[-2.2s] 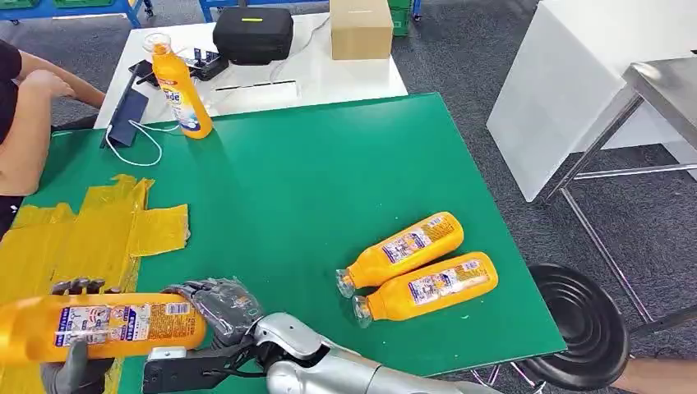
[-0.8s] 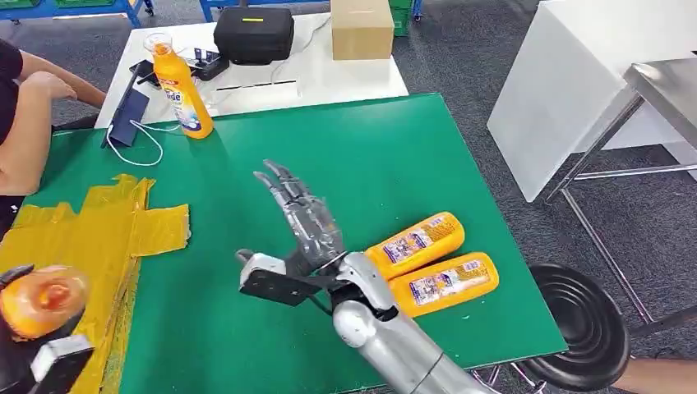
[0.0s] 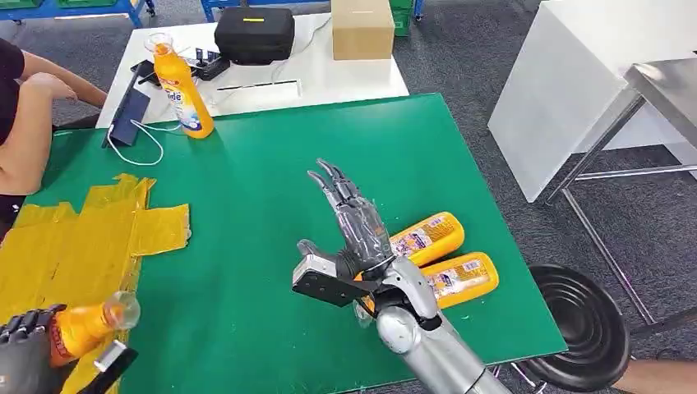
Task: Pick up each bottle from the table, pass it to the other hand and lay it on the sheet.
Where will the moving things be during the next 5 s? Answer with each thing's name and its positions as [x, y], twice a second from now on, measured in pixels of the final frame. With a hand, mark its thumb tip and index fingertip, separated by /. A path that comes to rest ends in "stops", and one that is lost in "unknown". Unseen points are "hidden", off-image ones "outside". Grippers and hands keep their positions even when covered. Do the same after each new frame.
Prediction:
orange detergent bottle: [65, 335] [94, 340] [101, 336] [116, 305] [130, 274] [116, 254] [95, 237] [81, 227] [93, 191] [127, 120] [164, 116]
orange detergent bottle: [430, 288] [430, 288] [430, 288] [430, 288] [430, 288] [430, 288] [430, 288] [428, 288] [415, 286] [401, 288] [390, 281]
orange detergent bottle: [403, 251] [403, 251] [403, 251] [403, 251] [403, 251] [403, 251] [403, 251] [402, 251] [393, 246] [384, 242] [383, 241]
left robot hand: [82, 357]/[60, 307] [122, 350]/[126, 304] [129, 348]/[139, 300] [107, 333]/[83, 283] [86, 318]/[27, 266] [57, 324]/[14, 257] [25, 336]/[12, 250] [0, 343]/[14, 242] [0, 331]/[23, 231] [0, 331]/[24, 232] [3, 334]/[27, 237]
right robot hand: [302, 245]/[308, 172] [297, 248]/[304, 175] [296, 249]/[303, 177] [302, 277]/[310, 202] [307, 306]/[317, 227] [361, 303]/[371, 231] [427, 293]/[436, 231] [472, 285]/[480, 231] [440, 286]/[443, 233] [423, 291]/[423, 239] [414, 292]/[410, 238]
person's left-side hand: [63, 87]/[75, 96] [63, 87]/[75, 96] [63, 87]/[75, 96] [63, 87]/[75, 95] [63, 86]/[75, 95] [54, 123]/[65, 140] [42, 170]/[52, 196] [40, 210]/[46, 242] [85, 184]/[95, 204] [131, 135]/[160, 148] [141, 127]/[171, 141]

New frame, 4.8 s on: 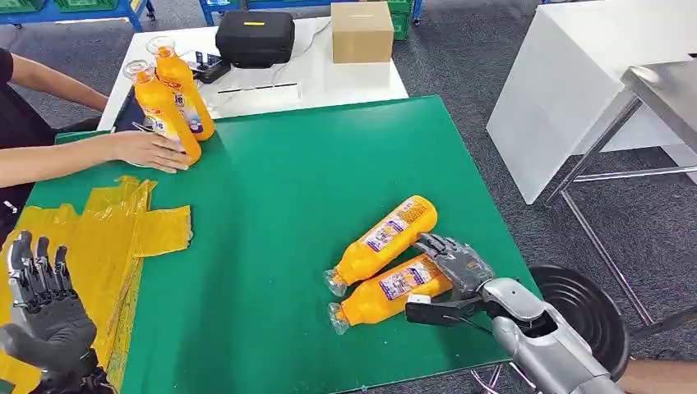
orange detergent bottle: [395, 290] [381, 268] [367, 246] [353, 224] [264, 246] [175, 268] [103, 286] [105, 288] [117, 279] [120, 290] [116, 313]
left robot hand: [0, 332]/[24, 234] [7, 337]/[31, 241] [14, 341]/[38, 249] [22, 346]/[46, 256] [69, 333]/[74, 246] [117, 320]/[102, 236] [155, 310]/[125, 230] [160, 308]/[128, 248] [172, 293]/[135, 245] [160, 304]/[134, 258] [134, 331]/[127, 286]
right robot hand: [418, 296]/[414, 243] [407, 286]/[403, 232] [395, 276]/[392, 221] [383, 267]/[381, 210] [311, 282]/[307, 228] [238, 298]/[233, 245] [180, 311]/[174, 260] [182, 314]/[174, 261] [232, 263]/[228, 217] [316, 226]/[314, 178] [387, 225]/[381, 167]
person's left-side hand: [150, 133]/[183, 147] [128, 119]/[154, 132] [105, 106]/[124, 117] [83, 93]/[95, 102] [82, 92]/[93, 103] [80, 91]/[92, 103] [80, 90]/[90, 103] [80, 92]/[91, 104] [81, 93]/[92, 104] [82, 102]/[93, 113] [82, 115]/[95, 125]

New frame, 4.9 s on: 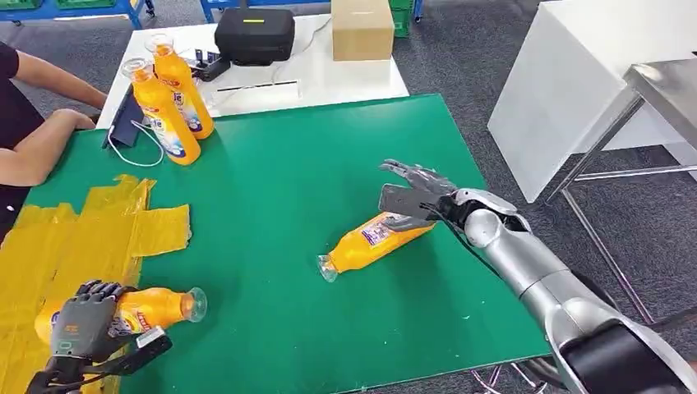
orange detergent bottle: [117, 315] [119, 304] [136, 288] [137, 288] [134, 287] [131, 286] [44, 245] [93, 174] [134, 143] [141, 139] [141, 139]
orange detergent bottle: [381, 234] [381, 234] [383, 236] [390, 244] [393, 246] [396, 247] [386, 249] [354, 248] [296, 247] [249, 251] [207, 255]
left robot hand: [135, 332]/[126, 287] [139, 329]/[135, 278] [163, 335]/[158, 259] [135, 342]/[150, 252] [127, 339]/[150, 247] [118, 335]/[149, 242] [121, 303]/[156, 228] [66, 297]/[125, 229] [67, 295]/[118, 227] [116, 298]/[136, 224] [171, 301]/[160, 222]
right robot hand: [386, 223]/[381, 165] [392, 235]/[378, 175] [388, 257]/[369, 201] [396, 268]/[377, 218] [417, 262]/[399, 216] [438, 256]/[421, 213] [429, 260]/[416, 218] [394, 270]/[386, 226] [333, 283]/[333, 234] [289, 295]/[292, 242] [250, 305]/[254, 249]
person's left-side hand: [83, 115]/[95, 125] [67, 136]/[80, 147] [22, 216]/[13, 238] [32, 214]/[22, 237] [70, 240]/[56, 269] [109, 266]/[89, 301] [25, 228]/[24, 273] [99, 184]/[121, 207] [122, 150]/[141, 172] [107, 134]/[122, 152] [88, 121]/[100, 134]

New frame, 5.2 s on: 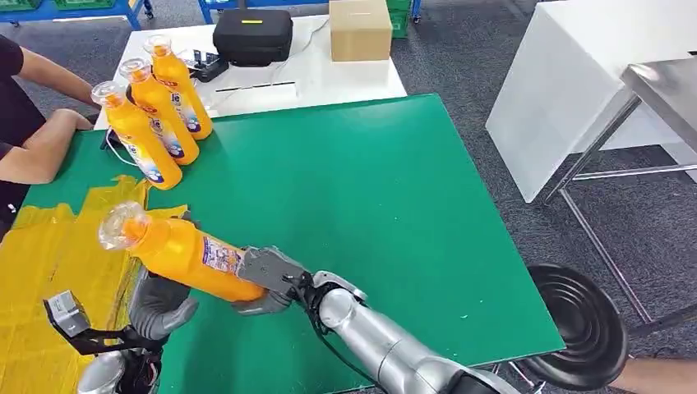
orange detergent bottle: [191, 257] [187, 263] [194, 266] [202, 266] [177, 263] [151, 265] [138, 271] [125, 277] [126, 266] stops
left robot hand: [194, 303]/[169, 221] [201, 293]/[185, 215] [212, 286]/[199, 217] [222, 278]/[206, 219] [203, 276]/[180, 218] [183, 277]/[159, 221] [173, 278]/[157, 224] [163, 278]/[154, 227] [159, 281]/[156, 228] [170, 289]/[164, 227] [206, 312]/[185, 216]
right robot hand: [234, 309]/[240, 251] [222, 323]/[230, 266] [221, 333]/[231, 275] [227, 335]/[233, 270] [276, 295]/[277, 231] [316, 265]/[311, 207] [331, 261]/[319, 205] [346, 256]/[328, 203] [349, 254]/[329, 203] [345, 262]/[330, 205] [330, 293]/[337, 211]
person's left-side hand: [81, 116]/[92, 126] [84, 113]/[95, 122] [81, 111]/[91, 123] [83, 110]/[93, 121] [84, 111]/[95, 122] [83, 112]/[94, 125] [83, 113]/[95, 126] [84, 115]/[96, 127] [76, 111]/[87, 123] [46, 118]/[49, 132] [74, 218]/[51, 244]

